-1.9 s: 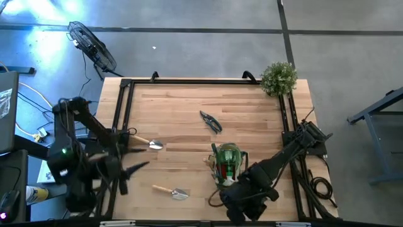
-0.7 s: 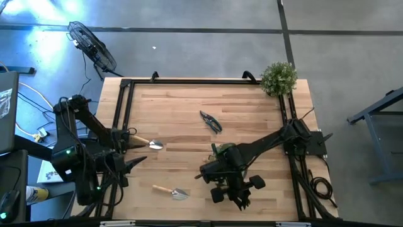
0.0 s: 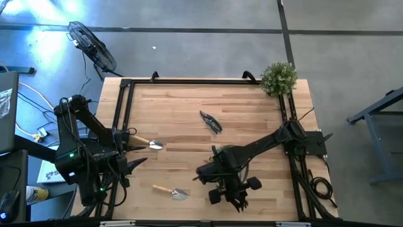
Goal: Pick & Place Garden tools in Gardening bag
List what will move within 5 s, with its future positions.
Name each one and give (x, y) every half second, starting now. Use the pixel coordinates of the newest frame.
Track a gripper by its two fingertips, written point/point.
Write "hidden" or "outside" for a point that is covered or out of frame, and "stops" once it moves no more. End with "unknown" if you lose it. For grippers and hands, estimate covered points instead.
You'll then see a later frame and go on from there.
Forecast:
pruning shears with dark green handles: (237, 201) (231, 194) (227, 190) (226, 190) (225, 189) (225, 187) (225, 187) (225, 187) (225, 187) (225, 187) (224, 183)
robot's right gripper: (240, 212)/(241, 211) (234, 205)/(235, 205) (228, 200)/(229, 200) (226, 200)/(230, 199) (225, 199)/(229, 198) (225, 193)/(229, 192) (232, 176)/(233, 176) (251, 177)/(251, 177) (241, 199)/(241, 199) (230, 197)/(230, 197) (225, 186)/(225, 186)

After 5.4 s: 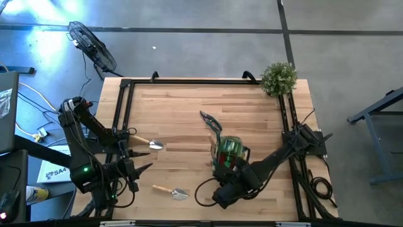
green gardening bag: (230, 158) (230, 149) (231, 147) stops
pruning shears with dark green handles: (224, 179) (222, 168) (222, 166) (222, 163) (221, 160) stops
robot's left gripper: (151, 154)/(153, 163) (151, 154)/(153, 163) (151, 153)/(153, 162) (151, 154)/(153, 163) (151, 153)/(154, 162) (164, 148)/(168, 156) (167, 157)/(169, 165) (162, 187)/(161, 196) (160, 189)/(160, 198) (161, 184)/(159, 192) (161, 184)/(159, 191)
robot's right gripper: (223, 178)/(223, 178) (222, 168)/(222, 168) (223, 162)/(223, 162) (223, 162)/(223, 162) (228, 163)/(228, 163) (240, 161)/(240, 161) (238, 158)/(239, 158) (238, 158)/(239, 158) (238, 167)/(240, 159) (239, 171)/(241, 161) (239, 172)/(241, 162)

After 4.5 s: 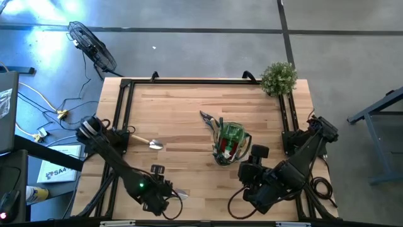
wide trowel with wooden handle: (171, 192) (171, 192) (169, 190) (166, 187) (166, 186) (172, 181) (180, 168) (194, 160) (193, 145) (199, 131) (215, 125)
robot's left gripper: (161, 184)/(159, 192) (161, 184)/(159, 191) (163, 186)/(161, 194) (161, 187)/(160, 189) (146, 177)/(145, 180) (159, 179)/(159, 182) (168, 164)/(167, 166) (186, 156)/(186, 159) (182, 141)/(183, 145) (200, 142)/(201, 145) (206, 138)/(207, 140)
robot's right gripper: (239, 171)/(241, 161) (239, 172)/(241, 162) (238, 172)/(240, 162) (238, 172)/(240, 162) (238, 173)/(240, 163) (223, 165)/(226, 155) (222, 169)/(223, 160) (227, 178)/(227, 168) (229, 175)/(231, 166) (231, 175)/(234, 172) (223, 161)/(224, 159)

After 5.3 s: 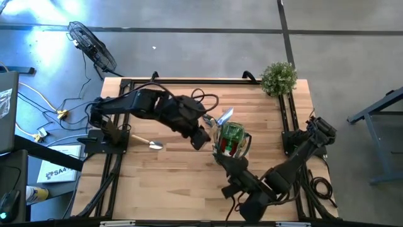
wide trowel with wooden handle: (217, 125) (217, 130) (219, 131) (219, 131) (219, 133) (220, 134) (222, 136) (226, 148) (248, 169) (269, 176) (273, 168)
robot's left gripper: (209, 138)/(210, 140) (206, 140)/(207, 142) (208, 142)/(209, 143) (207, 143)/(208, 144) (207, 143)/(208, 145) (207, 148)/(209, 150) (210, 146)/(212, 151) (209, 137)/(212, 143) (186, 119)/(190, 126) (182, 132)/(186, 140) (181, 135)/(184, 144)
robot's right gripper: (218, 154)/(218, 153) (211, 165)/(211, 164) (209, 161)/(207, 160) (205, 157)/(202, 156) (202, 152)/(200, 151) (200, 147)/(198, 146) (201, 149)/(200, 148) (205, 157)/(205, 156) (227, 178)/(227, 175) (257, 180)/(257, 177) (261, 175)/(260, 172)

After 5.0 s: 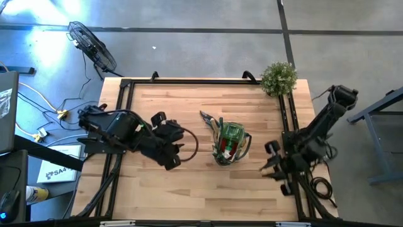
wide trowel with wooden handle: (273, 168) (266, 144) (255, 136) (253, 135) (250, 135) (244, 136) (242, 137) (239, 136) stops
robot's left gripper: (181, 135)/(184, 144) (178, 145)/(181, 155) (182, 154)/(184, 164) (182, 155)/(184, 164) (182, 153)/(184, 163) (182, 153)/(184, 163) (183, 154)/(185, 163) stops
robot's right gripper: (261, 175)/(260, 172) (255, 147)/(255, 144) (250, 137)/(249, 134) (249, 137)/(247, 135) (244, 135)/(243, 133) (237, 136)/(236, 134) (236, 139)/(235, 137) (234, 135)/(233, 133) (234, 135)/(233, 133) (233, 133)/(232, 131) (234, 137)/(233, 136)

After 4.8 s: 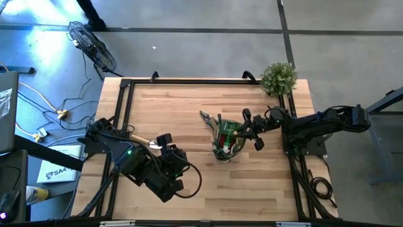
green gardening bag: (229, 140) (229, 139) (229, 139) (231, 139) (235, 140) (238, 140) (242, 139) (244, 137) (245, 135) (244, 136) (244, 139)
wide trowel with wooden handle: (238, 136) (238, 135) (239, 134) (241, 135) (245, 137) (249, 137) (254, 136) (256, 134) (257, 132) (253, 137) (252, 142)
pruning shears with dark green handles: (220, 154) (221, 154) (221, 153) (221, 152) (222, 151) (223, 150) (227, 149) (230, 147) (232, 144) stops
robot's right gripper: (233, 135)/(233, 133) (234, 139)/(232, 133) (233, 134)/(231, 129) (237, 132)/(236, 129) (242, 142)/(242, 140) (244, 139)/(244, 136) (252, 138)/(253, 135) (254, 134)/(255, 132) (256, 129)/(257, 127) (251, 137)/(252, 135) (247, 146)/(248, 144)

